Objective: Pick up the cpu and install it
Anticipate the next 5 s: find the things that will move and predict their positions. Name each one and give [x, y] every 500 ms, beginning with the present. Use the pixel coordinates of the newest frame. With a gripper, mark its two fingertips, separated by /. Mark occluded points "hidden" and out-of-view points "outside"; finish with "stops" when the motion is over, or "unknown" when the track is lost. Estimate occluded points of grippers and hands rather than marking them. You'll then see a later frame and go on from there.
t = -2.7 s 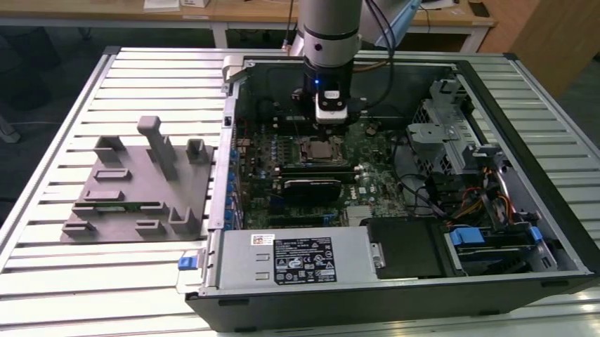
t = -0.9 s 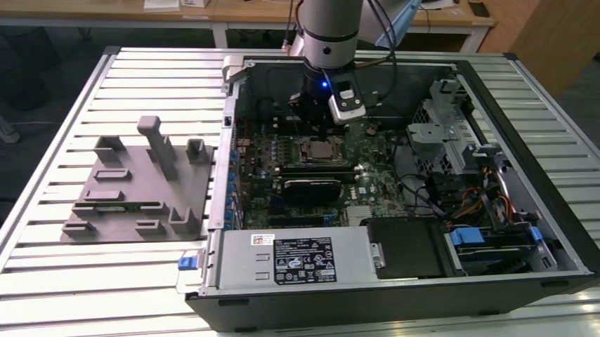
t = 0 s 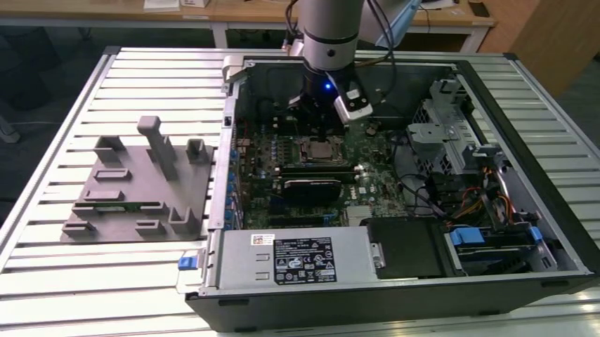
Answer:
metal socket locking lever: [333, 150] [331, 151] [329, 152] [328, 152] [326, 154] [325, 156] stops
gripper: [322, 140]/[321, 140] [320, 141]/[320, 141] [320, 143]/[319, 143] [319, 146]/[319, 146] [316, 146]/[316, 146] [312, 147]/[312, 147] [308, 149]/[307, 149] stops

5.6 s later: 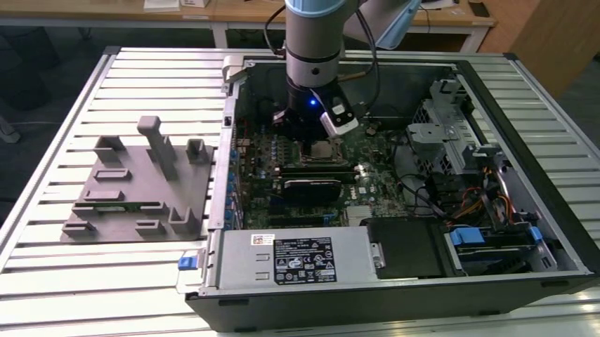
gripper: [307, 151]/[306, 151] [307, 151]/[307, 151] [308, 151]/[308, 151] [308, 151]/[308, 151] [308, 151]/[308, 151] [309, 149]/[308, 149] [309, 146]/[309, 146] [310, 144]/[309, 144] [310, 144]/[310, 144] [311, 144]/[310, 144] [316, 144]/[316, 144]

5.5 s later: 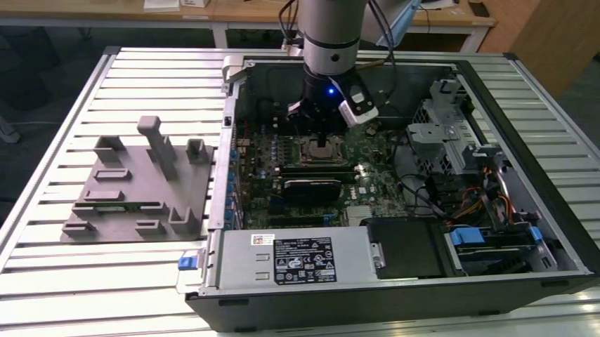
gripper: [321, 144]/[321, 144] [321, 143]/[321, 143] [322, 141]/[321, 141] [322, 141]/[321, 141] [322, 141]/[321, 141] [321, 141]/[321, 141] [317, 141]/[316, 141] [310, 141]/[309, 141] [303, 142]/[303, 142] [296, 142]/[296, 142] [293, 141]/[292, 141]

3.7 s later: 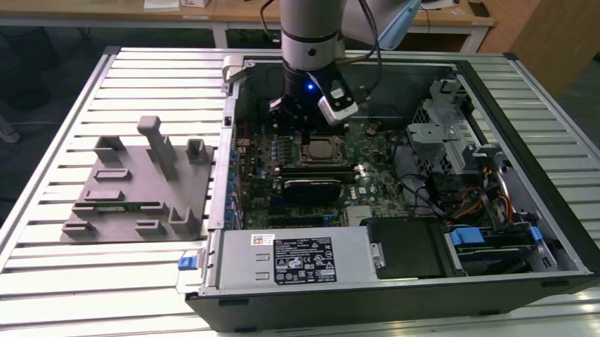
gripper: [307, 141]/[306, 141] [300, 142]/[300, 142] [294, 142]/[294, 142] [292, 141]/[292, 141] [292, 138]/[292, 138] [292, 134]/[292, 134] [290, 130]/[290, 130] [289, 126]/[289, 126] [288, 123]/[288, 123] [288, 119]/[288, 119] [288, 117]/[288, 117]

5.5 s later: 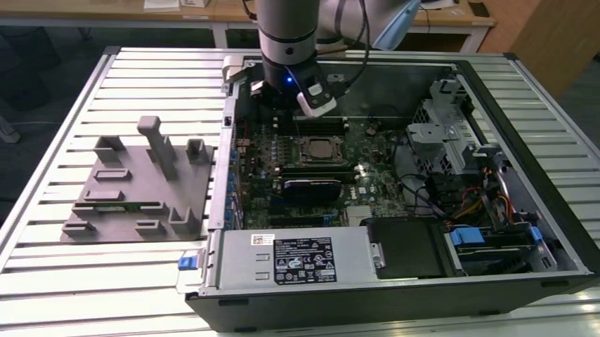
metal socket locking lever: [296, 125] [303, 124] [312, 128] [316, 130] stops
gripper: [290, 117]/[290, 117] [298, 117]/[298, 117] [304, 117]/[304, 117] [305, 118]/[304, 118] [307, 118]/[306, 118] [311, 119]/[311, 119] [314, 121]/[314, 121] [315, 124]/[315, 124] [316, 127]/[316, 127] stops

